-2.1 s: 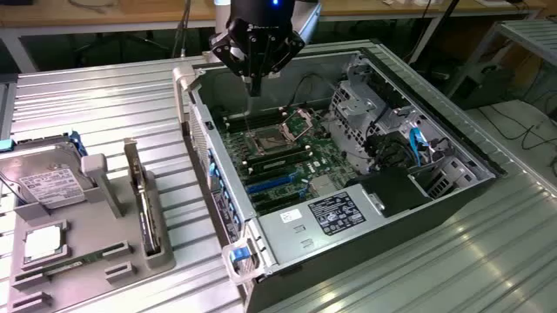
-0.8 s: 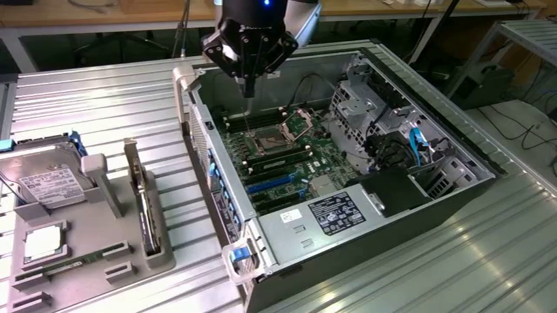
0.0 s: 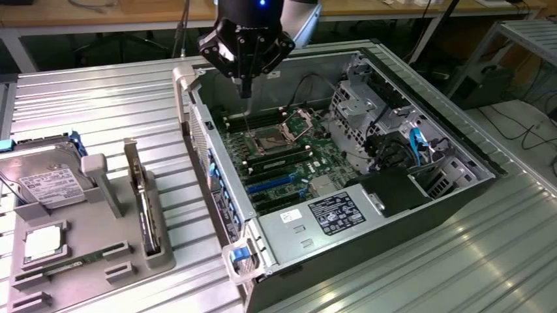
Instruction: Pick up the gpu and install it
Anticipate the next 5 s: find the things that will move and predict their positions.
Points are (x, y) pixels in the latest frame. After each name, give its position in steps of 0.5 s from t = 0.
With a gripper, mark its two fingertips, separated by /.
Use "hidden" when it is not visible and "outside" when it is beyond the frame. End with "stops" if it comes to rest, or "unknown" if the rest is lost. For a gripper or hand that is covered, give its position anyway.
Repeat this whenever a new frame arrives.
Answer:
gripper: (245, 94)/(245, 94) (243, 95)/(242, 95) (241, 95)/(241, 95) (239, 95)/(239, 95) (237, 96)/(236, 96) (234, 97)/(234, 97) (232, 98)/(231, 98) (228, 100)/(227, 100) (226, 102)/(226, 102) (226, 105)/(225, 105) (225, 107)/(225, 108)

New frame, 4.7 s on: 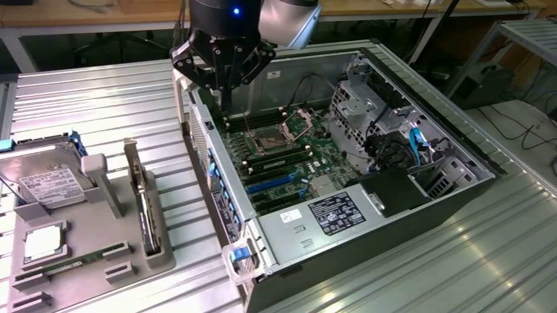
gripper: (225, 106)/(225, 106) (224, 109)/(224, 109) (222, 112)/(221, 112) (219, 114)/(219, 115) (215, 119)/(215, 119) (212, 122)/(211, 122) (207, 125)/(207, 125) (202, 129)/(202, 129) (198, 132)/(197, 132) (193, 135)/(192, 135) (188, 138)/(187, 139)

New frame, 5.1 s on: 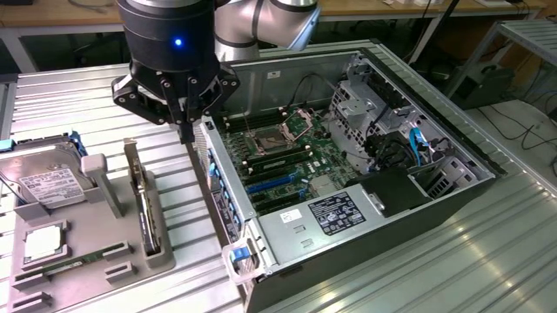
gripper: (187, 139)/(186, 139) (181, 143)/(181, 143) (176, 147)/(175, 147) (170, 152)/(169, 152) (158, 155)/(157, 155) (146, 158)/(145, 158) (134, 160)/(134, 160) (125, 162)/(124, 162) stops

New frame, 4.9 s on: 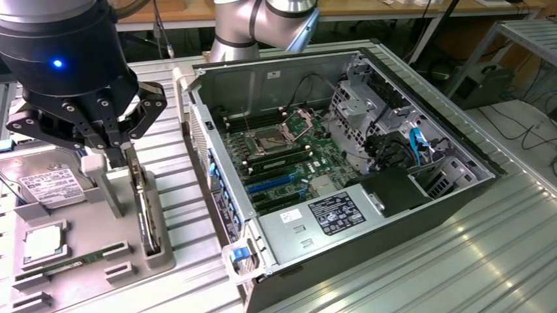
gripper: (121, 162)/(120, 162) (121, 162)/(120, 162) (133, 159)/(108, 164) (140, 155)/(99, 165) (141, 155)/(98, 165) (141, 156)/(100, 166) (141, 155)/(100, 165) (140, 151)/(100, 161) (139, 146)/(99, 155) stops

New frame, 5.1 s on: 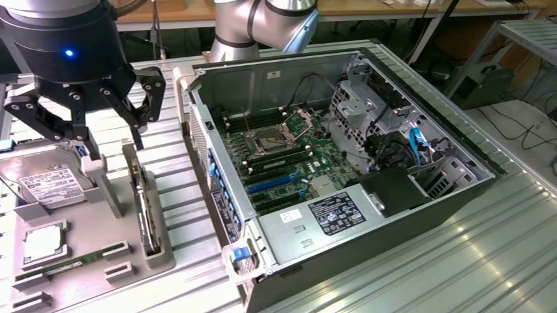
gripper: (138, 146)/(99, 155) (140, 147)/(94, 157) (140, 150)/(95, 160) (141, 153)/(96, 164) (142, 157)/(98, 168) (142, 158)/(99, 169) (143, 159)/(100, 170) (143, 161)/(101, 173) (144, 163)/(101, 175) (145, 166)/(102, 177) (145, 168)/(102, 180)

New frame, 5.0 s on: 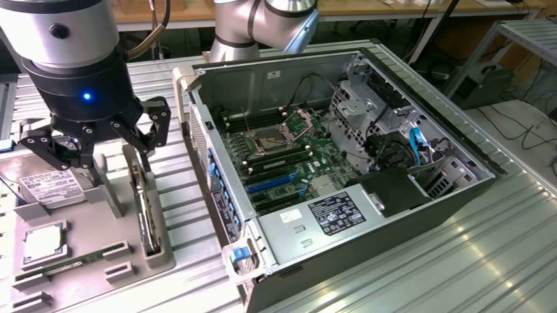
gripper: (145, 168)/(102, 180) (146, 171)/(103, 182) (146, 173)/(104, 185) (147, 175)/(105, 187) (148, 178)/(107, 190) (150, 180)/(109, 192) (150, 182)/(110, 194) (151, 184)/(110, 196) (151, 186)/(111, 198) (152, 189)/(112, 201) (153, 191)/(113, 203)

